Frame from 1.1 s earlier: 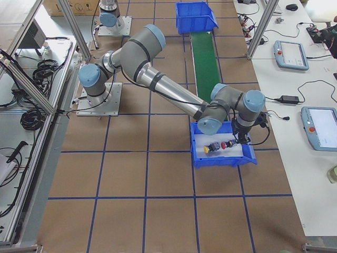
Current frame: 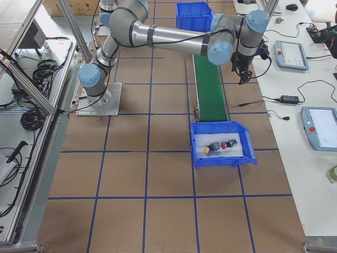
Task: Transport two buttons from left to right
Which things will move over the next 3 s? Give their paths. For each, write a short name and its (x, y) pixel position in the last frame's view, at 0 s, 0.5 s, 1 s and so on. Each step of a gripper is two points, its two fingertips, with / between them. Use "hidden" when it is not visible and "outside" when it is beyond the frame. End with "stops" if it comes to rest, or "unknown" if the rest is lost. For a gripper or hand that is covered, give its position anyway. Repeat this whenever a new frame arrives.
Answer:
robot's right gripper: (233, 68)/(239, 80) (212, 51)/(217, 63) (195, 45)/(200, 56) (193, 39)/(198, 49) (194, 38)/(196, 48) stops

